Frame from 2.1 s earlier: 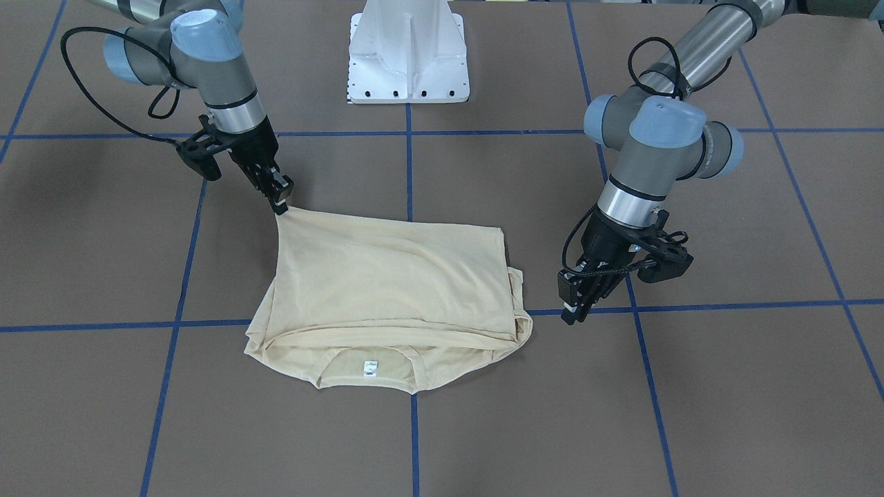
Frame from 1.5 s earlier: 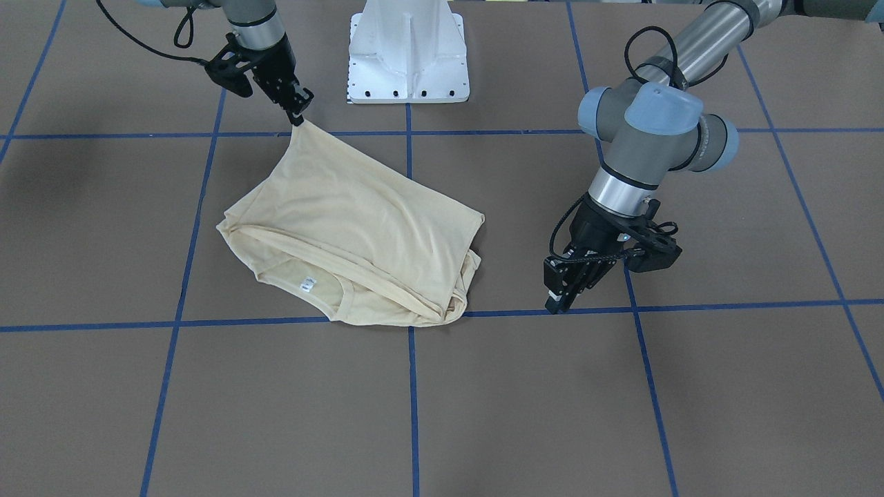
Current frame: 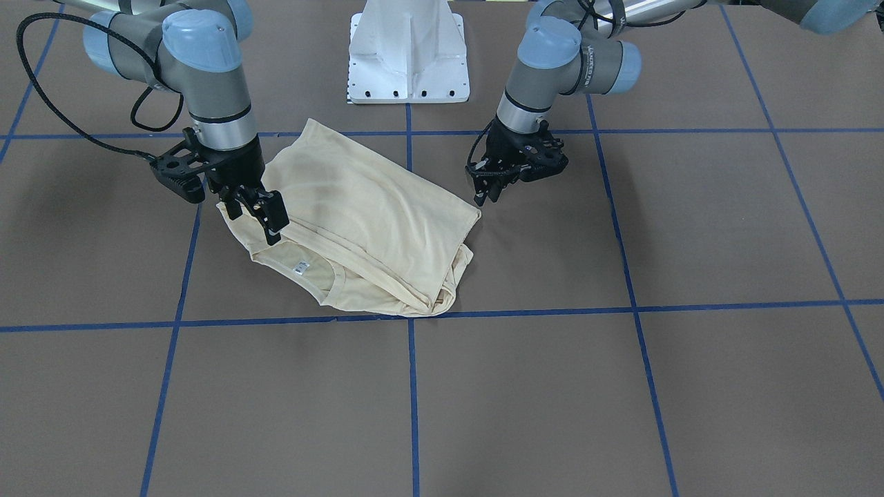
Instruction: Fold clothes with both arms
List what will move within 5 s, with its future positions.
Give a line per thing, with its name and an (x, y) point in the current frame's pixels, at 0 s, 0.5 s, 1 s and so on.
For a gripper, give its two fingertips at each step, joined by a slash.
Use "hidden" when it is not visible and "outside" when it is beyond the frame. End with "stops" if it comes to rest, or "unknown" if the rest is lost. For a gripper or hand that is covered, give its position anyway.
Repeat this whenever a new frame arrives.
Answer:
cream T-shirt: (354, 226) (354, 226) (354, 226) (354, 226) (354, 226) (355, 227) (375, 234) (397, 246) (433, 286) (442, 297) (442, 298)
robot's left gripper: (490, 203)/(477, 206) (483, 211)/(470, 215) (484, 213)/(470, 218) (485, 215)/(470, 219) (482, 215)/(470, 218) (476, 213)/(470, 215) (476, 217)/(476, 217) (520, 266)/(520, 266) (537, 360)/(537, 360) (558, 387)/(543, 389) (566, 355)/(549, 356)
robot's right gripper: (273, 242)/(238, 219) (271, 248)/(236, 225) (270, 251)/(235, 227) (270, 251)/(235, 227) (270, 252)/(235, 227) (269, 252)/(234, 228) (268, 253)/(232, 229) (268, 253)/(232, 229) (277, 250)/(241, 227) (322, 231)/(284, 212) (371, 199)/(334, 183)

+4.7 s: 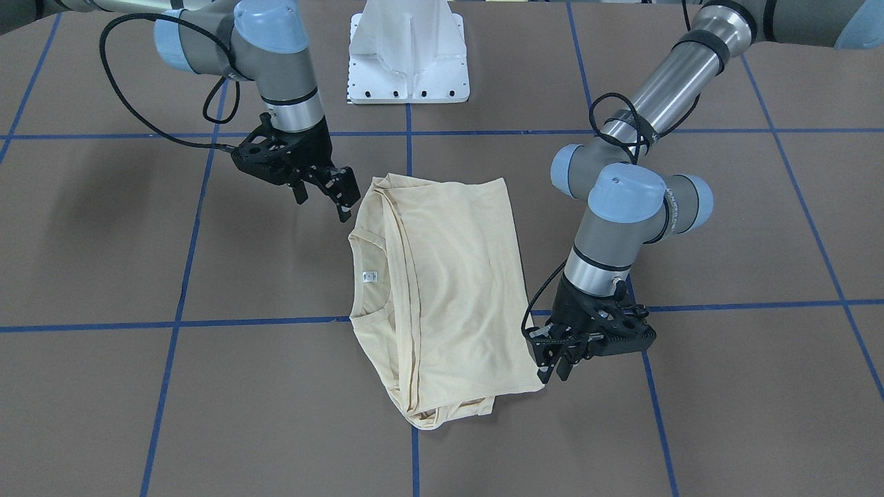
cream T-shirt: (442, 298) (442, 298) (442, 298) (442, 298) (442, 298) (442, 298) (441, 297) (441, 296) (436, 280) (431, 269) (430, 266)
robot's left gripper: (561, 381)/(542, 383) (569, 350)/(552, 351) (568, 347)/(551, 348) (565, 347)/(548, 348) (563, 347)/(546, 348) (563, 347)/(546, 348) (562, 346)/(544, 347) (558, 337)/(541, 338) (542, 292)/(525, 293) (512, 201)/(498, 203) (484, 159)/(472, 164)
robot's right gripper: (342, 221)/(303, 204) (380, 191)/(344, 175) (386, 190)/(355, 173) (392, 195)/(366, 180) (394, 196)/(368, 181) (387, 193)/(374, 185) (379, 186)/(378, 186) (373, 172)/(373, 172) (373, 154)/(373, 154) (360, 146)/(360, 146) (359, 145)/(359, 145)

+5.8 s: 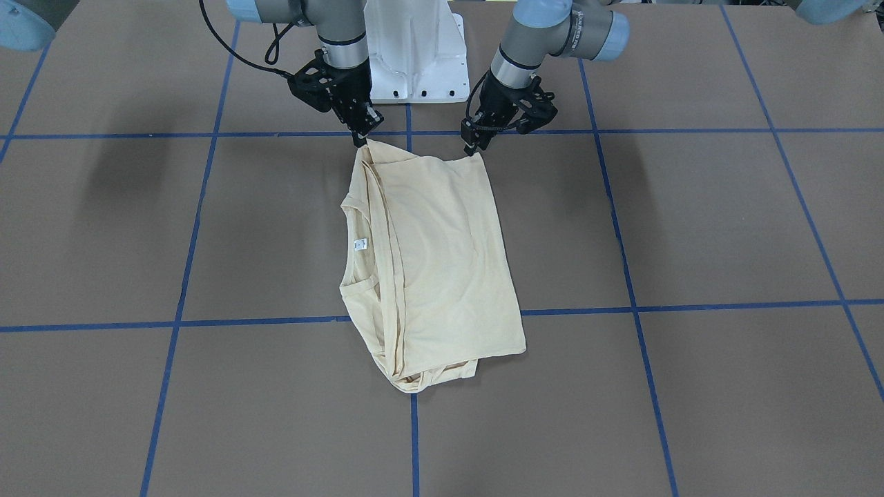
cream T-shirt: (430, 266) (430, 266) (429, 266) (429, 265) (428, 265) (427, 270) (431, 287) (441, 314) (451, 341) (457, 349) (461, 354)
robot's left gripper: (479, 151)/(467, 157) (479, 154)/(467, 160) (480, 157)/(469, 162) (475, 159)/(475, 160) (471, 147)/(471, 147) (478, 157)/(478, 157) (510, 230)/(509, 230) (540, 340)/(539, 340) (541, 382)/(540, 383) (546, 403)/(545, 403) (561, 410)/(560, 410)
robot's right gripper: (360, 146)/(360, 145) (360, 146)/(360, 146) (360, 146)/(359, 146) (360, 146)/(360, 146) (358, 151)/(358, 151) (348, 174)/(348, 174) (348, 251)/(348, 251) (358, 359)/(358, 359) (353, 385)/(353, 385) (358, 394)/(357, 394) (372, 408)/(353, 396)

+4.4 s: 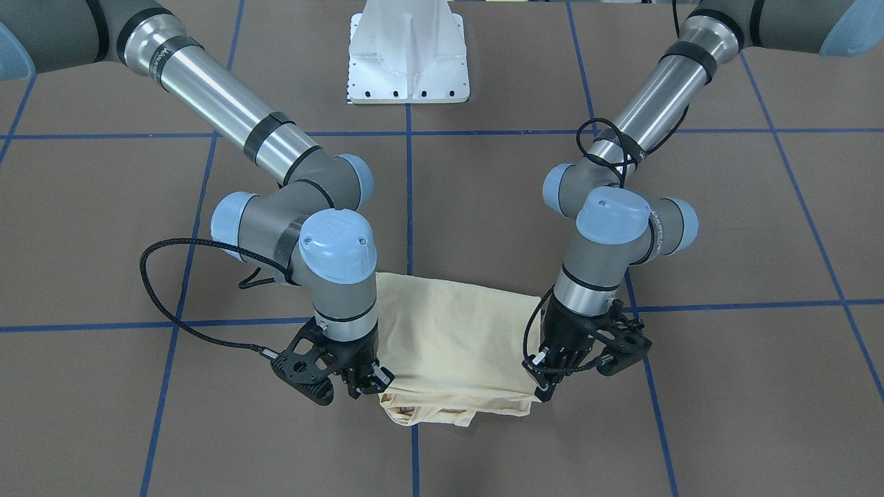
robot's left gripper: (541, 399)/(541, 400) (558, 408)/(557, 409) (599, 418)/(578, 429) (660, 377)/(634, 379) (813, 309)/(757, 294) outside outside outside outside outside outside
robot's right gripper: (355, 392)/(355, 392) (369, 404)/(355, 395) (364, 426)/(327, 399) (216, 403)/(171, 374) outside outside outside outside outside outside outside

